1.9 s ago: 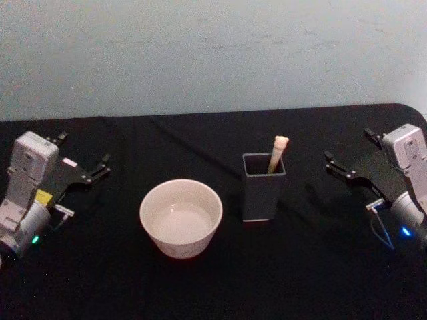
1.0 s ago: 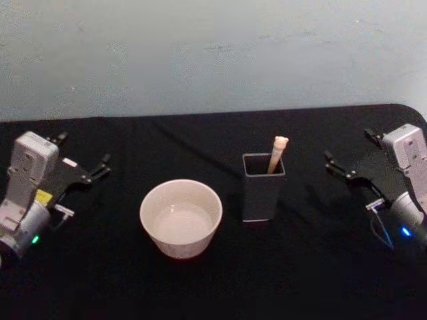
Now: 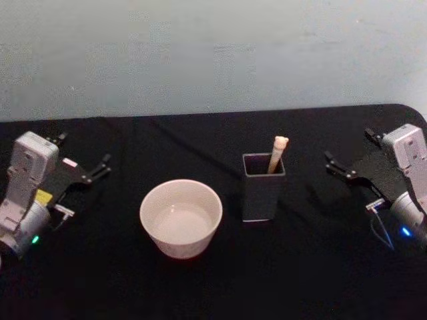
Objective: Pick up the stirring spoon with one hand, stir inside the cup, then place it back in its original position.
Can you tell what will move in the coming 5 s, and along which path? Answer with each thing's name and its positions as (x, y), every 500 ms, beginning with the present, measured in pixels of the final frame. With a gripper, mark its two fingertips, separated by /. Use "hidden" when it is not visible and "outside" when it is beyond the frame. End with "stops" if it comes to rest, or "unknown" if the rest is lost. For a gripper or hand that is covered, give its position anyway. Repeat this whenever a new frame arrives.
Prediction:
metal spoon with beige handle: (271, 174) (271, 174) (271, 174) (271, 174) (271, 174) (271, 174) (270, 175) (270, 175) (268, 177) (267, 174) (271, 149)
robot's right gripper: (330, 155)/(368, 133) (325, 153)/(362, 132) (300, 162)/(327, 137) (275, 166)/(296, 136) (264, 164)/(284, 134) (258, 163)/(278, 134) (256, 164)/(276, 134) (259, 158)/(273, 137) (265, 151)/(270, 145) (265, 150)/(269, 143) (272, 119)/(278, 113)

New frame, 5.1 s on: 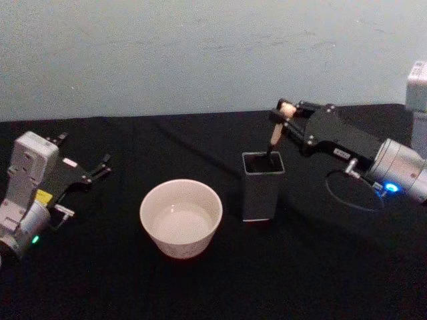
metal spoon with beige handle: (272, 143) (269, 119) (244, 112) (206, 137) (189, 168) (181, 184) (182, 186) (194, 190) (195, 205) (180, 196) (185, 181)
robot's right gripper: (275, 112)/(281, 105) (282, 80)/(288, 73) (246, 78)/(252, 71) (202, 108)/(207, 100) (184, 144)/(189, 135) (173, 162)/(177, 153) (173, 164)/(177, 156) (189, 165)/(193, 157) (187, 187)/(191, 178) (169, 181)/(173, 172) (178, 158)/(183, 150)

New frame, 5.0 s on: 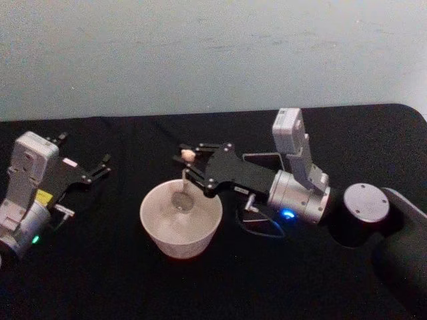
metal spoon with beige handle: (185, 181) (203, 185) (192, 207) (179, 199) (188, 189) (196, 192) (183, 210) (172, 198) (186, 189) (198, 190) (194, 190)
robot's right gripper: (178, 158)/(183, 150) (198, 162)/(203, 153) (186, 183)/(191, 175) (171, 174)/(175, 165) (181, 164)/(186, 156) (194, 169)/(199, 160) (179, 194)/(183, 185) (163, 172)/(168, 164) (178, 163)/(183, 155) (193, 173)/(198, 164) (174, 193)/(179, 184)

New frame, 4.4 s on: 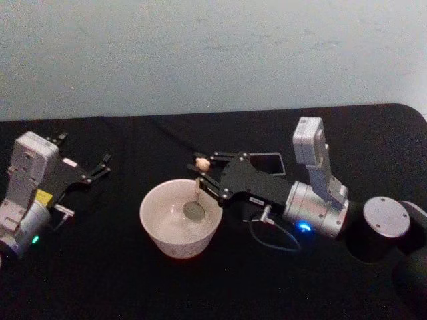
metal spoon with beige handle: (198, 191) (195, 190) (192, 189) (189, 188) (209, 157) (228, 127) (263, 119) (276, 131) (272, 149) (266, 165) (266, 171)
robot's right gripper: (191, 166)/(196, 158) (180, 193)/(184, 184) (168, 171)/(173, 163) (182, 163)/(187, 155) (191, 146)/(197, 138) (225, 98)/(231, 89) (269, 87)/(276, 79) (279, 104)/(285, 96) (272, 121)/(278, 113) (262, 138)/(268, 131) (260, 149)/(266, 142)

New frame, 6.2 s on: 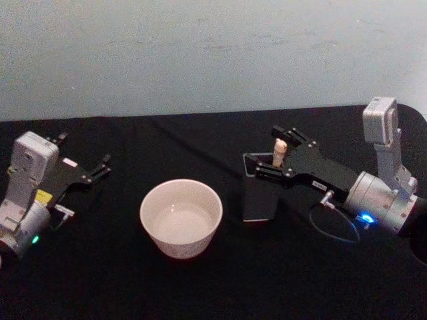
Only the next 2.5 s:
robot's right gripper: (250, 157)/(275, 131) (254, 137)/(282, 109) (299, 96)/(339, 80) (298, 136)/(335, 123) stops

